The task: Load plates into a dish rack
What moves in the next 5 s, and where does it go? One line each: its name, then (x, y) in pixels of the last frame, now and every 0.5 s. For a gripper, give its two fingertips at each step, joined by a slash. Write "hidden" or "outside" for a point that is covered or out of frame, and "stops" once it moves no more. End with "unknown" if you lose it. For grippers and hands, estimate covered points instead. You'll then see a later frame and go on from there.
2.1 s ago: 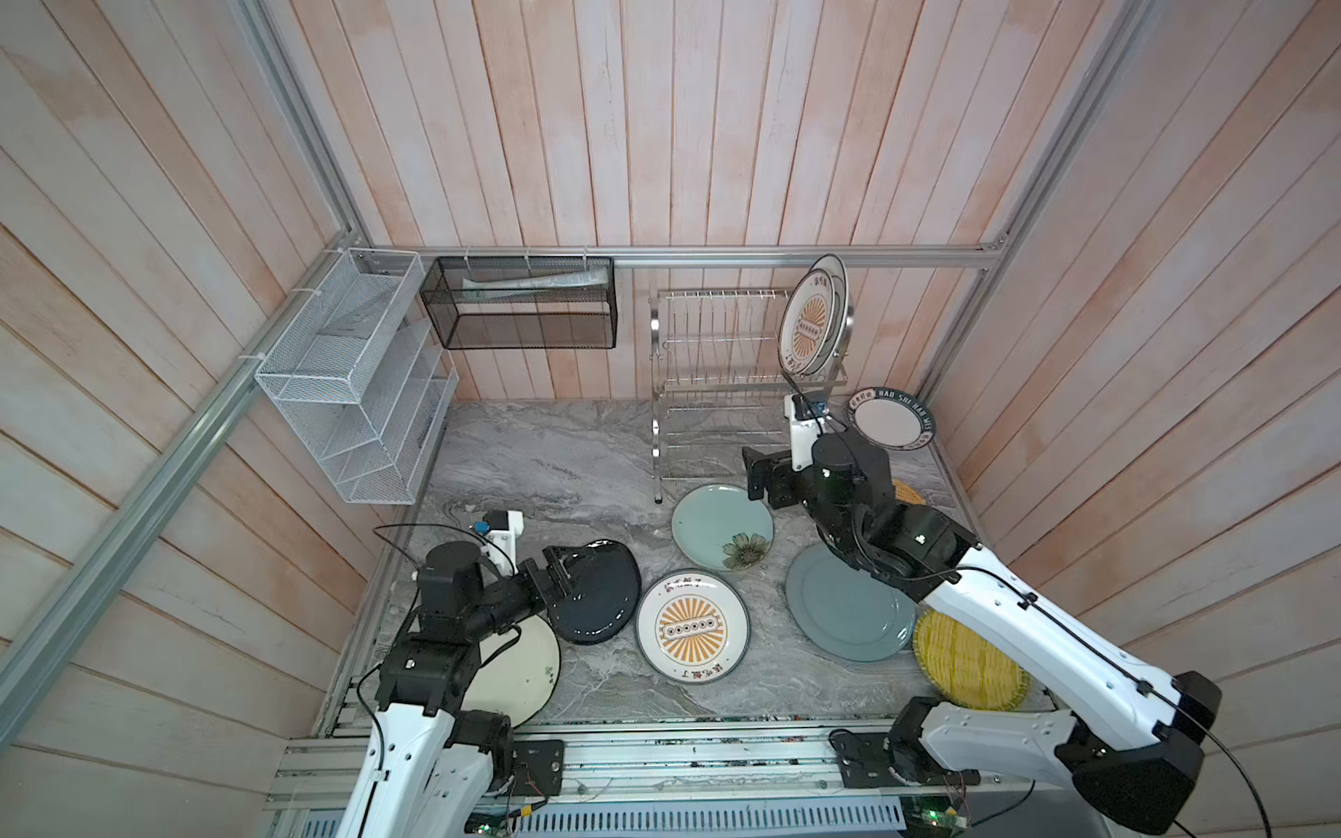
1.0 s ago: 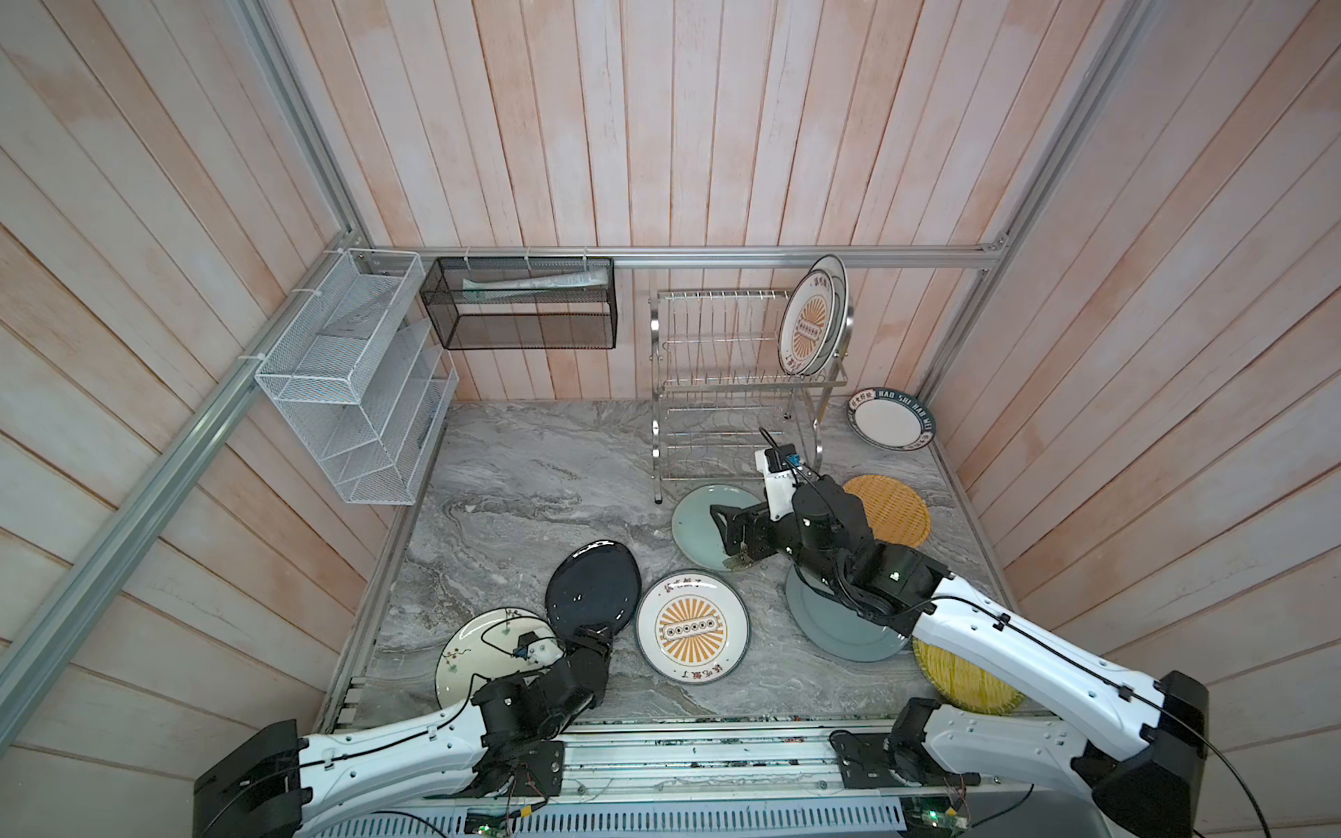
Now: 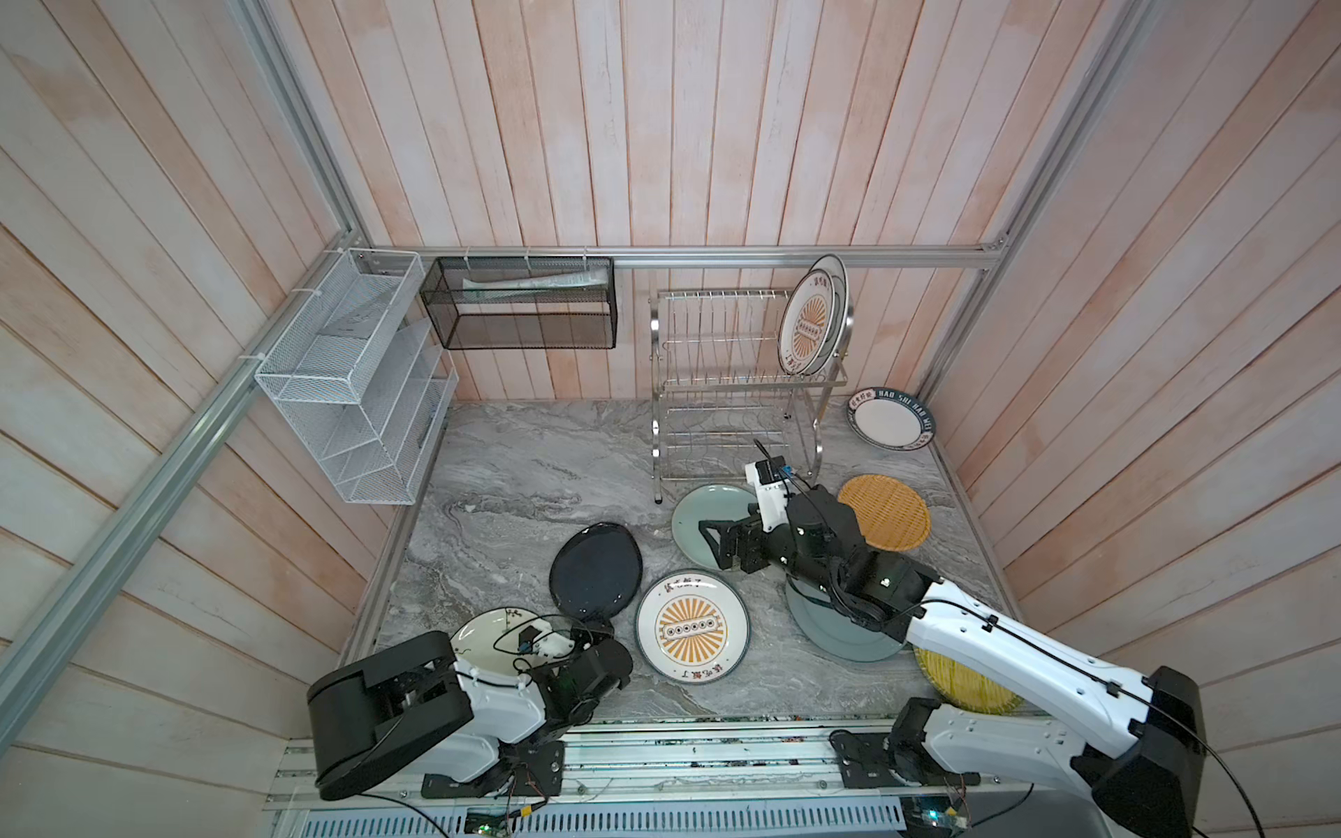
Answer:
black plate: (595, 570) (585, 567) (584, 556) (597, 545) (621, 539) (645, 535) (656, 537) (658, 537) (658, 533) (670, 514) (694, 468)
robot's left gripper: (599, 622)/(601, 612) (586, 614)/(586, 612) (561, 598)/(561, 596) (570, 581)/(571, 579) (585, 578)/(585, 576) (607, 562)/(608, 560) (610, 564)/(611, 562) (611, 563)/(611, 562) (609, 560)/(610, 559) (597, 531)/(613, 513) (570, 486)/(600, 494)
robot's right gripper: (701, 524)/(748, 508) (701, 527)/(747, 511) (700, 527)/(746, 510) (707, 522)/(750, 510) (709, 518)/(745, 511) (688, 513)/(719, 505) (689, 508)/(709, 503) (690, 515)/(697, 513) (694, 509)/(696, 509) (709, 499)/(711, 499) (745, 457)/(747, 457)

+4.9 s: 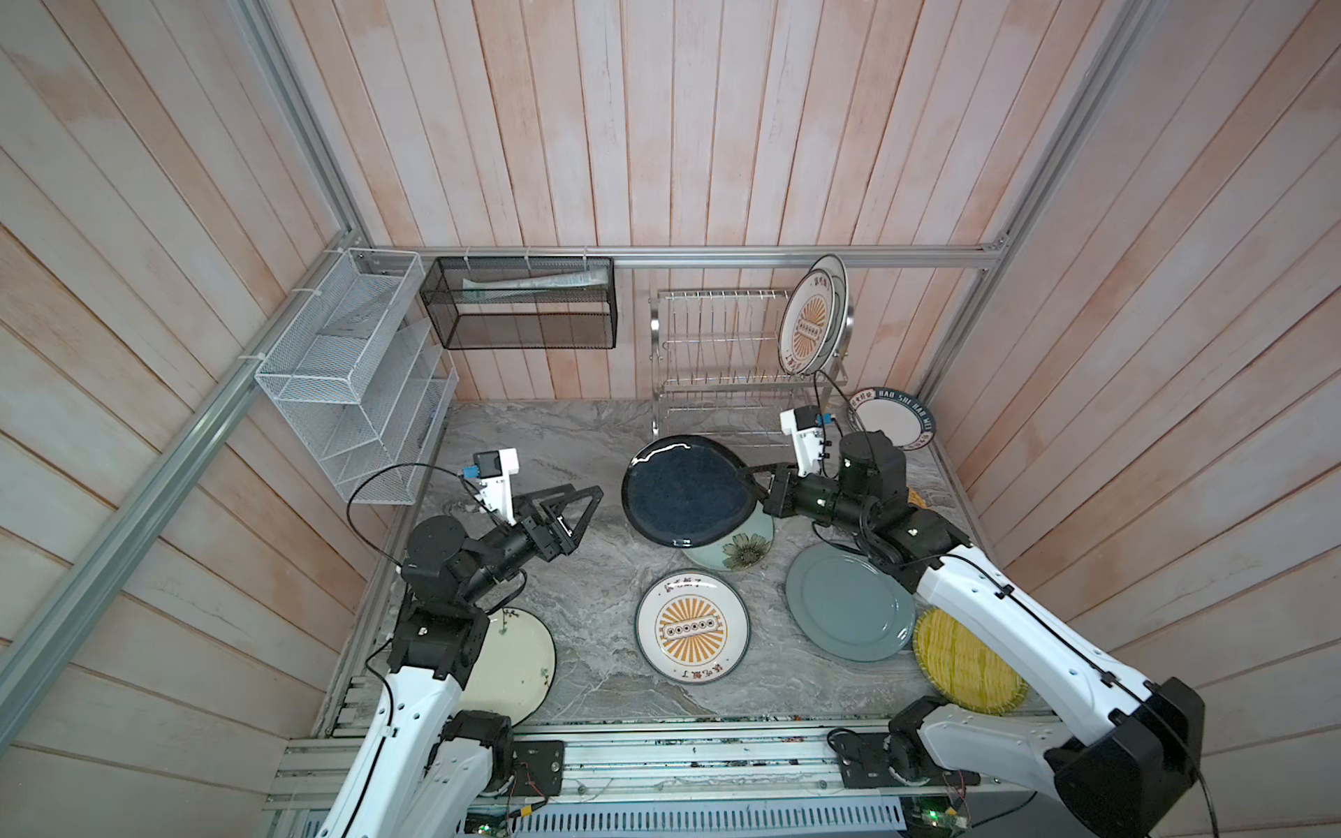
black plate: (687, 490) (721, 379) (743, 319) (782, 275) (788, 288) (792, 307) (790, 322) stops
robot's left gripper: (573, 487)/(600, 491) (554, 502)/(593, 514) (534, 509)/(581, 525) (538, 511)/(584, 528) stops
robot's right gripper: (738, 472)/(740, 472) (781, 371)/(784, 371) (795, 313)/(799, 313) (824, 263)/(828, 263) (811, 274)/(815, 274) (811, 285)/(815, 284) (804, 295)/(808, 294) (804, 306)/(808, 304) (802, 306)/(808, 305) (800, 305)/(814, 302) (806, 301)/(827, 297)

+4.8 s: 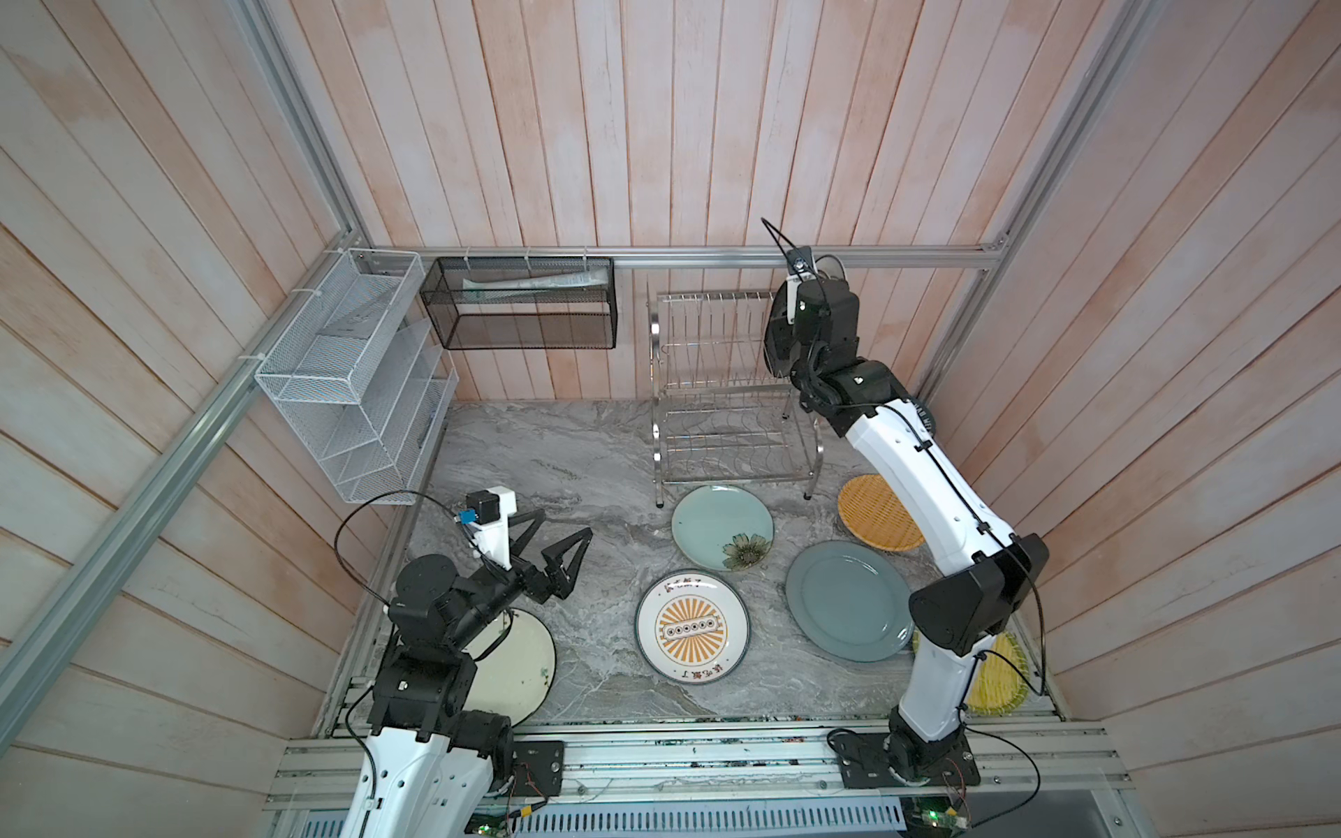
cream floral plate: (495, 666) (495, 666) (495, 666) (495, 666) (495, 666) (495, 666) (495, 666) (511, 660) (547, 645) (583, 635) (583, 635)
robot's left gripper: (545, 513)/(590, 532) (546, 513)/(590, 531) (547, 516)/(590, 527) (523, 576)/(562, 546) (449, 649)/(472, 589) (431, 705)/(428, 642) (417, 717)/(397, 660) (434, 686)/(421, 630) (493, 645)/(490, 591) (521, 605)/(531, 554) (504, 657)/(528, 603)
robot's right gripper: (799, 304)/(818, 300) (803, 296)/(836, 291) (820, 291)/(888, 287) (775, 417)/(831, 410) (712, 498)/(757, 481) (659, 556)/(698, 533) (652, 565)/(690, 543) stops

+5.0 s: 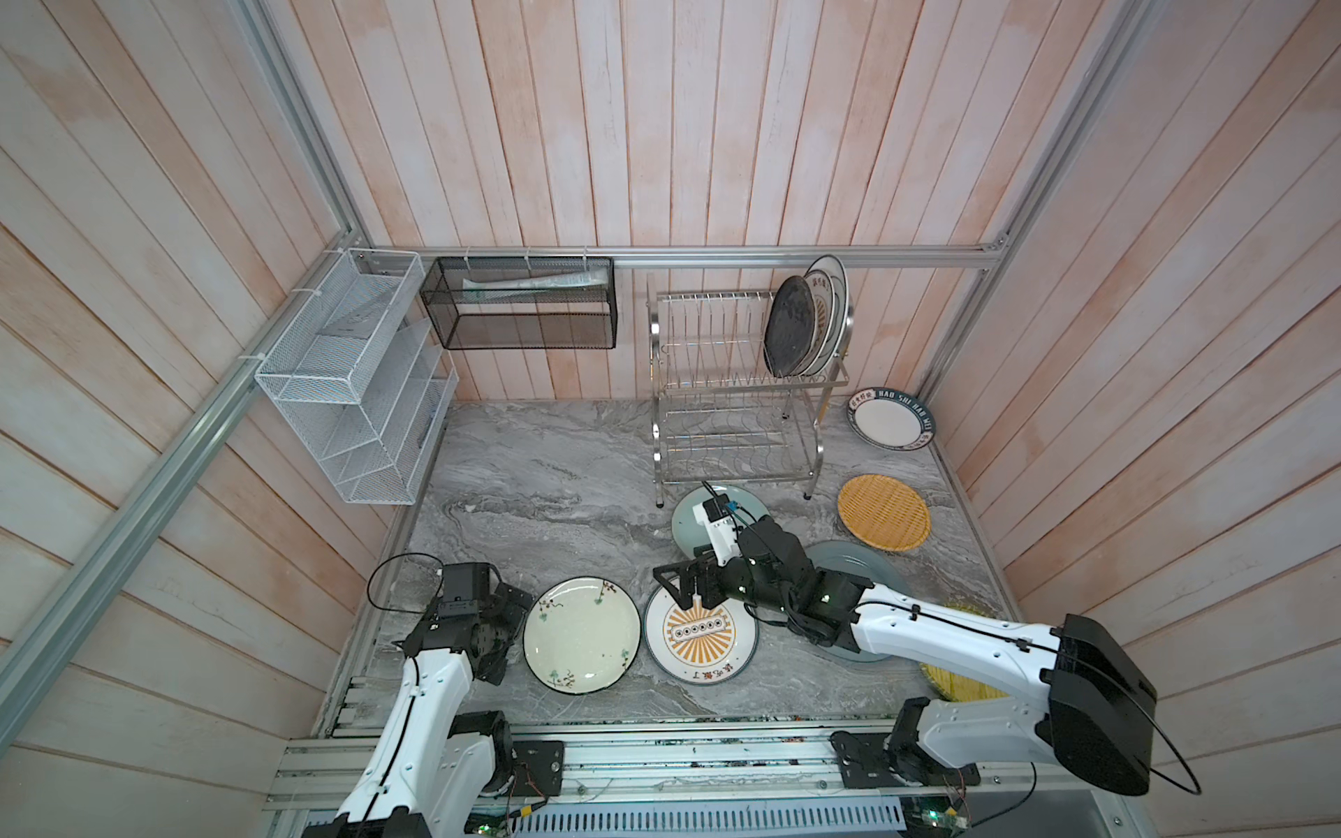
cream floral plate: (583, 635) (583, 635) (605, 610) (618, 594) (623, 587) (616, 582) (602, 577) (603, 566) (627, 546) (639, 535) (638, 533)
white plate with orange sunburst: (700, 626) (700, 626) (717, 628) (726, 631) stops
robot's left gripper: (504, 657)/(528, 603) (532, 675)/(563, 624) (565, 644)/(589, 600) (582, 622)/(600, 597) (586, 617)/(595, 603) (590, 611)/(591, 608) (557, 613)/(557, 610) (565, 596)/(566, 594) (583, 566)/(584, 564) (596, 558)/(597, 556) (595, 554)/(596, 553)
robot's right gripper: (655, 572)/(693, 552) (656, 571)/(694, 552) (653, 571)/(690, 553) (654, 577)/(691, 560) (656, 578)/(692, 562) (658, 574)/(694, 557) (680, 551)/(716, 539) (687, 533)/(721, 526) (671, 522)/(701, 516) (665, 514)/(681, 511) (674, 511)/(680, 511)

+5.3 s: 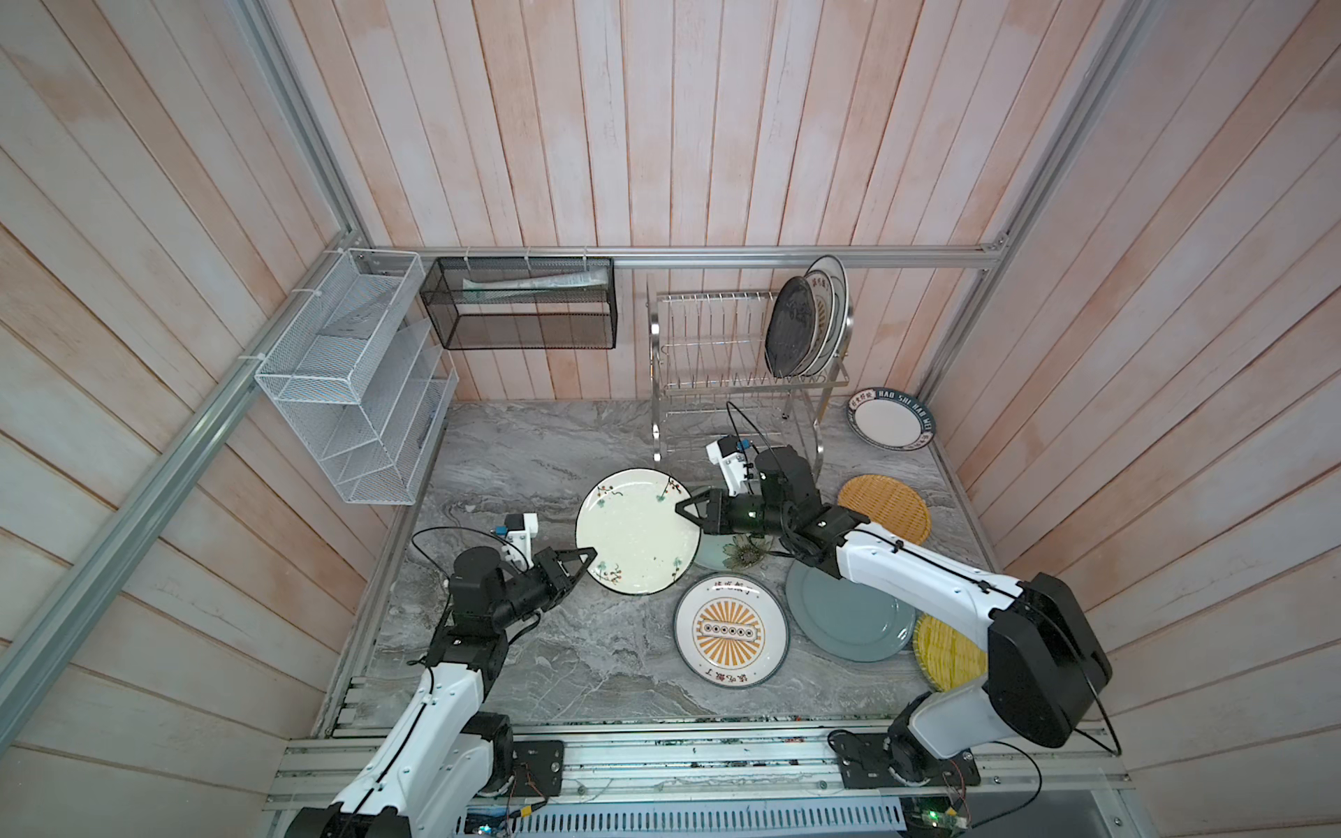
cream floral plate: (637, 532) (662, 528) (687, 436) (740, 308) (774, 288) (780, 295) (781, 302) stops
robot's left gripper: (594, 553)/(595, 552) (568, 518)/(589, 512) (552, 516)/(586, 533) (546, 531)/(585, 551) (551, 533)/(590, 555) (556, 535)/(593, 561) stops
robot's right gripper: (676, 509)/(678, 509) (704, 508)/(706, 508) (739, 420)/(742, 420) (789, 285)/(793, 286) (806, 272)/(811, 272) (811, 285)/(816, 284) (803, 291)/(807, 290) stops

